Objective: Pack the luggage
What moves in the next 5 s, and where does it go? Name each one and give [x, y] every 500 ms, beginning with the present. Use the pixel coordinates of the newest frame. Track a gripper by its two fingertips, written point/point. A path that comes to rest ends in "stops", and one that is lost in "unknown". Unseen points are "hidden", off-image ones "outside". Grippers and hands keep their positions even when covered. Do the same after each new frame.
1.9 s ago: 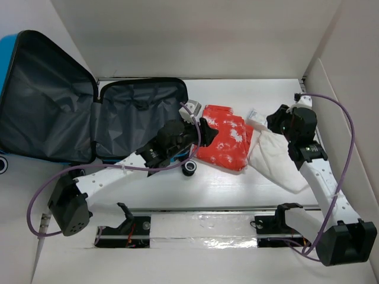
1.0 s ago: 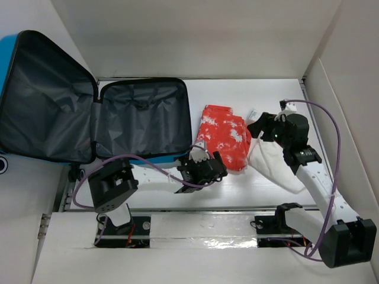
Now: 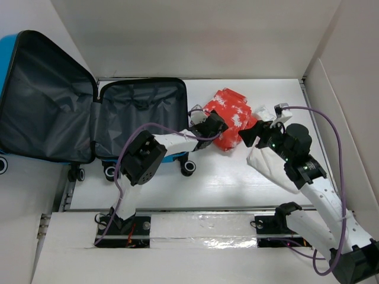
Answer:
red and white folded garment: [229, 119] [228, 119] [229, 118] [232, 115] [216, 95] [178, 101] [157, 112] [152, 114] stops
white cloth: [278, 160] [278, 160] [278, 160] [278, 160] [278, 160] [278, 160] [278, 160] [278, 160] [278, 160] [278, 160] [270, 158]
robot's left gripper: [208, 136]/[223, 125] [208, 144]/[222, 134] [208, 136]/[217, 126] [212, 128]/[214, 127] [213, 90]/[215, 90] [151, 105]/[152, 104] [126, 121]/[132, 117] [157, 89]/[158, 89] [233, 147]/[243, 150] [251, 160]/[257, 162] [234, 146]/[235, 146]
robot's right gripper: [239, 131]/[251, 128] [239, 131]/[251, 128] [237, 132]/[249, 129] [242, 132]/[254, 127] [241, 130]/[252, 127] [233, 132]/[244, 130] [234, 133]/[245, 132] [249, 131]/[249, 131] [269, 121]/[271, 121] [261, 127]/[266, 128] [257, 129]/[262, 129]

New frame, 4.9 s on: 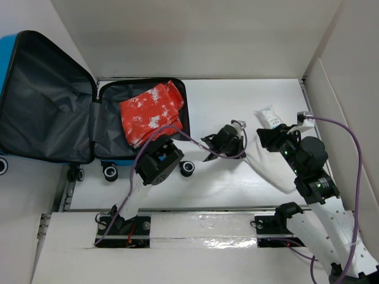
white cloth: [274, 160] [253, 150] [238, 144] [240, 143] [239, 133] [197, 103] [152, 106] [140, 111] stops
white and blue plastic packet: [269, 118] [270, 118] [271, 118] [271, 118] [271, 118] [271, 118] [271, 118] [271, 118] [270, 117] [259, 112] [191, 102]
robot's left gripper: [244, 155]/[245, 155] [205, 126]/[217, 125] [207, 146]/[223, 143] [217, 146]/[228, 144] [229, 131]/[231, 131] [202, 81]/[204, 81] [129, 116]/[134, 112] [114, 108]/[123, 100] [136, 121]/[139, 121] [141, 131]/[146, 131] [120, 129]/[126, 128]
robot's right gripper: [258, 128]/[263, 128] [251, 131]/[258, 131] [249, 131]/[258, 131] [250, 132]/[259, 131] [249, 132]/[258, 132] [250, 131]/[259, 131] [248, 130]/[256, 129] [250, 128]/[255, 129] [274, 119]/[284, 128] [272, 120]/[272, 120] [196, 101]/[198, 101]

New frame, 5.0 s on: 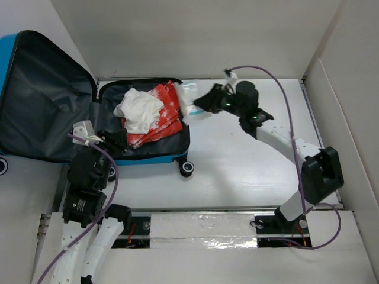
blue fish-print suitcase: [90, 108] [90, 108] [90, 108] [90, 108] [90, 108] [90, 108] [90, 106] [105, 102] [117, 104] [126, 112] [137, 118]
white and blue plastic packet: [191, 102] [164, 128] [146, 144] [146, 144] [146, 144] [146, 144] [146, 144] [147, 144] [147, 143] hidden hidden
robot's left gripper: [120, 129]/[126, 128] [97, 120]/[112, 107] [63, 160]/[73, 140] [50, 167]/[54, 152] [45, 153]/[49, 137] [51, 170]/[57, 151] [46, 158]/[47, 155] [74, 132]/[75, 130] [130, 125]/[136, 123] [202, 129]/[207, 133] [196, 75]/[202, 78]
robot's right gripper: [195, 101]/[198, 101] [194, 133]/[197, 133] [206, 132]/[210, 131] [202, 141]/[205, 139] [206, 140]/[209, 139] [207, 140]/[211, 139] [210, 137]/[214, 136] [210, 136]/[214, 136] [206, 136]/[211, 136] [203, 130]/[208, 130] [227, 124]/[228, 124]

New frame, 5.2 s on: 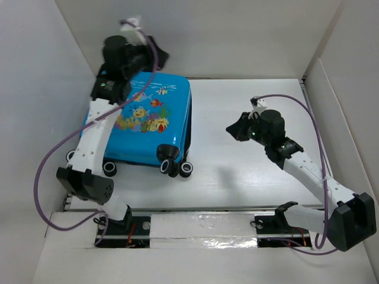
blue fish-print suitcase: [140, 119] [140, 119] [140, 119] [162, 121] [196, 124] [201, 125] [201, 127] [200, 125] [192, 114] [175, 108] [175, 108]
robot's left gripper: [161, 55]/[168, 55] [78, 107]/[84, 102] [78, 118]/[82, 114] [108, 116]/[112, 113] [145, 138]/[150, 136] [130, 123]/[142, 114] [130, 83]/[139, 74] [147, 112]/[155, 104] [142, 153]/[148, 147] [148, 156]/[154, 152] [148, 157]/[155, 152]
robot's right gripper: [227, 128]/[227, 128] [211, 140]/[211, 140] [212, 141]/[212, 141] [217, 125]/[220, 125] [236, 97]/[238, 97] [246, 76]/[255, 78] [264, 140]/[264, 140] [248, 141]/[248, 141] [229, 80]/[242, 81] [233, 112]/[233, 112] [214, 155]/[219, 151]

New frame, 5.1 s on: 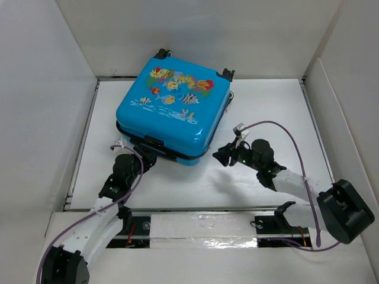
blue fish-print suitcase: [175, 108] [175, 108] [175, 108] [180, 106] [181, 104] [182, 112] [188, 117] [203, 121] [217, 125] [226, 120] [226, 120]
robot's left gripper: [149, 159]/[156, 154] [153, 161]/[160, 157] [162, 163]/[168, 159] [172, 164]/[179, 160] [162, 152]/[176, 146] [104, 110]/[113, 96] [127, 136]/[133, 123] [151, 144]/[155, 134] [156, 156]/[166, 145] [152, 108]/[164, 95] [167, 145]/[168, 145]
robot's right gripper: [213, 153]/[218, 148] [206, 148]/[211, 143] [203, 151]/[203, 151] [193, 163]/[193, 163] [191, 158]/[191, 158] [199, 168]/[199, 168] [207, 172]/[207, 172] [177, 170]/[177, 170] [188, 177]/[188, 177] [219, 174]/[219, 174] [219, 175]/[219, 175]

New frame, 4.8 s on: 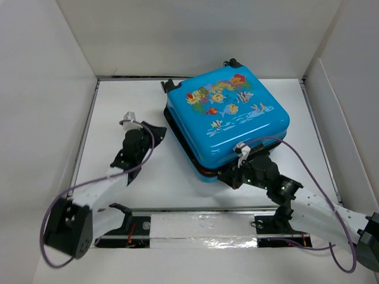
blue fish-print suitcase: [226, 120] [226, 120] [228, 117] [230, 114] [231, 118] [232, 118] [227, 119] [209, 122] [210, 123] [229, 114] [245, 106]
robot's left gripper: [162, 129]/[164, 127] [193, 167]/[194, 167] [203, 172]/[204, 172] [191, 160]/[203, 156] [160, 98]/[171, 86] [169, 98]/[178, 85] [169, 96]/[172, 87] [144, 129]/[148, 122] [155, 141]/[160, 136] [198, 141]/[206, 139] [227, 138]/[237, 140]
robot's right gripper: [218, 175]/[218, 175] [217, 176]/[217, 176] [209, 178]/[209, 178] [209, 169]/[209, 169] [215, 175]/[215, 175] [213, 176]/[213, 176] [215, 177]/[215, 177] [221, 170]/[221, 170] [183, 173]/[183, 173] [228, 159]/[228, 159] [226, 158]/[226, 158]

